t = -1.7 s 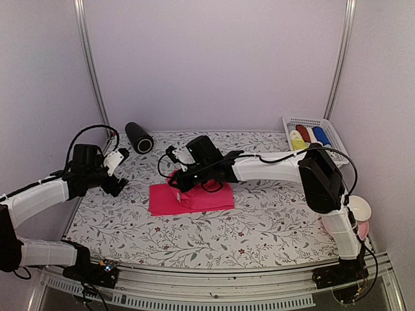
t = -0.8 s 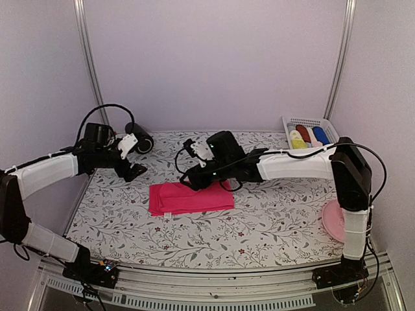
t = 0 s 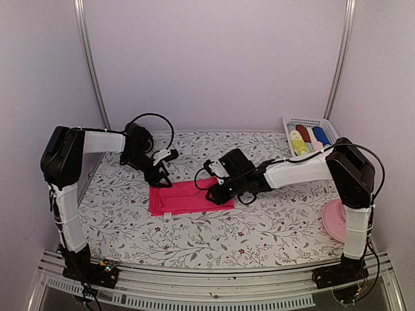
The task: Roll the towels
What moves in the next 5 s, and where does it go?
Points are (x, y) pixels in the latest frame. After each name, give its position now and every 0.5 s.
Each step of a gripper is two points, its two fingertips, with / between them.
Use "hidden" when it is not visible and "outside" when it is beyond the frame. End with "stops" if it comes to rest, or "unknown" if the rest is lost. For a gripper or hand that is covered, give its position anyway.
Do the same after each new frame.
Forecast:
robot's left gripper: (168, 176)/(171, 186) (167, 183)/(167, 186) (163, 181)/(163, 181) (153, 182)/(153, 182) (144, 172)/(152, 181) (146, 176)/(148, 201) (155, 185)/(151, 203) (159, 195)/(154, 207) (158, 199)/(154, 208) (157, 207)/(157, 207) (156, 204)/(156, 204)
robot's right gripper: (206, 198)/(215, 193) (207, 201)/(216, 196) (209, 205)/(218, 200) stops

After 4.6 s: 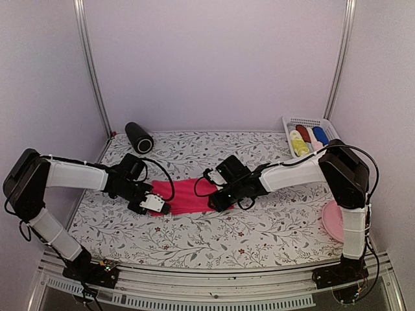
robot's left gripper: (157, 207)/(157, 207) (156, 204)/(156, 204) (154, 210)/(152, 215) (157, 179)/(155, 194) (164, 185)/(164, 185) (159, 185)/(159, 185) (153, 183)/(153, 183) (150, 170)/(152, 174) (162, 181)/(162, 183) (158, 187)/(159, 190) (157, 177)/(160, 186)
robot's right gripper: (208, 207)/(217, 201) (209, 207)/(218, 201) (208, 210)/(219, 202) (209, 192)/(219, 186) (209, 179)/(215, 177) (214, 182)/(219, 181) (216, 181)/(221, 180) (217, 172)/(222, 171) (214, 175)/(219, 173) (218, 178)/(224, 175) (219, 177)/(230, 172)

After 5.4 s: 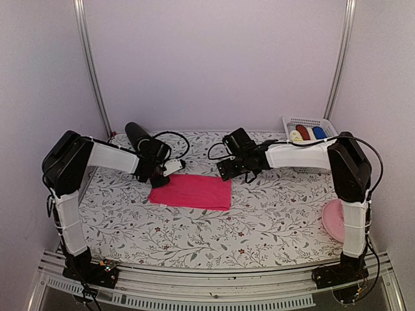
pink towel: (192, 192) (197, 182) (197, 182) (197, 184) (194, 193) (193, 198) (193, 196) (195, 192) (196, 187) stops
robot's left gripper: (160, 171)/(163, 180) (186, 129)/(195, 148) (208, 157)/(213, 178) (209, 188)/(211, 205) (189, 204)/(188, 223) (180, 147)/(187, 166) (181, 158)/(187, 174) (202, 148)/(207, 163) (183, 133)/(192, 154) (169, 187)/(167, 213) (182, 201)/(179, 222)
robot's right gripper: (222, 171)/(244, 163) (234, 161)/(258, 155) (252, 171)/(276, 166) (263, 166)/(288, 163) (263, 166)/(288, 163) (259, 166)/(283, 163) (256, 167)/(280, 163) (252, 167)/(276, 161) (224, 194)/(240, 174) (218, 207)/(229, 184) (220, 201)/(235, 180)

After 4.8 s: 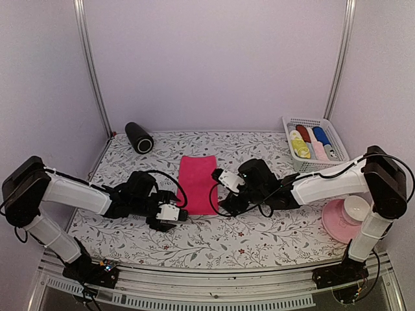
pink towel: (196, 187) (196, 187) (196, 188) (195, 194) stops
robot's left gripper: (180, 201)/(175, 225) (183, 206)/(183, 213) (183, 215)/(183, 215) (180, 221)/(180, 221) (178, 221)/(177, 223) (175, 221)/(175, 222) (175, 215)/(174, 219) (175, 210)/(174, 217) (171, 199)/(171, 217) (164, 202)/(163, 220) (172, 215)/(170, 224)
robot's right gripper: (219, 204)/(232, 182) (225, 203)/(240, 181) (219, 217)/(225, 196) (208, 229)/(210, 211) (205, 225)/(206, 224) (206, 226)/(206, 225) (205, 219)/(205, 218) stops

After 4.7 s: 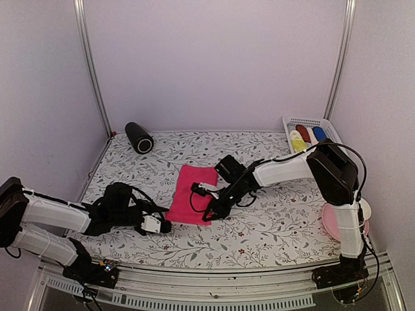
robot's left gripper: (168, 210)/(167, 223) (173, 218)/(171, 227) (177, 211)/(175, 219) (177, 213)/(177, 214) (178, 216)/(178, 216) (177, 216)/(177, 216) (178, 218)/(178, 218) (178, 218)/(178, 218) (176, 213)/(173, 222) (165, 207)/(163, 220) (168, 209)/(166, 221)
robot's right gripper: (205, 219)/(206, 218) (206, 219)/(206, 218) (206, 219)/(206, 218) (206, 219)/(206, 218) (214, 216)/(218, 209) (207, 229)/(209, 210) (202, 227)/(203, 212) (202, 224)/(203, 212) (200, 222)/(200, 220) stops

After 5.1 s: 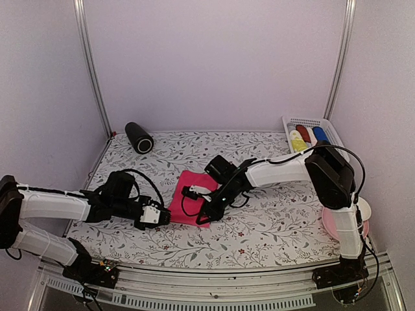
robot's left gripper: (170, 212)/(168, 223) (176, 219)/(175, 225) (178, 215)/(177, 221) (178, 215)/(177, 223) (182, 209)/(180, 218) (184, 210)/(183, 213) (186, 210)/(185, 212) (186, 209)/(186, 212) (186, 209)/(186, 212) (185, 210)/(185, 213) (182, 205)/(179, 217)
robot's right gripper: (199, 222)/(199, 221) (200, 221)/(201, 220) (200, 221)/(201, 219) (200, 220)/(201, 218) (201, 217)/(203, 215) (206, 209)/(210, 204) (226, 212)/(232, 195) (204, 226)/(206, 205) (201, 221)/(202, 206) (201, 214)/(202, 204) (200, 212)/(200, 209)

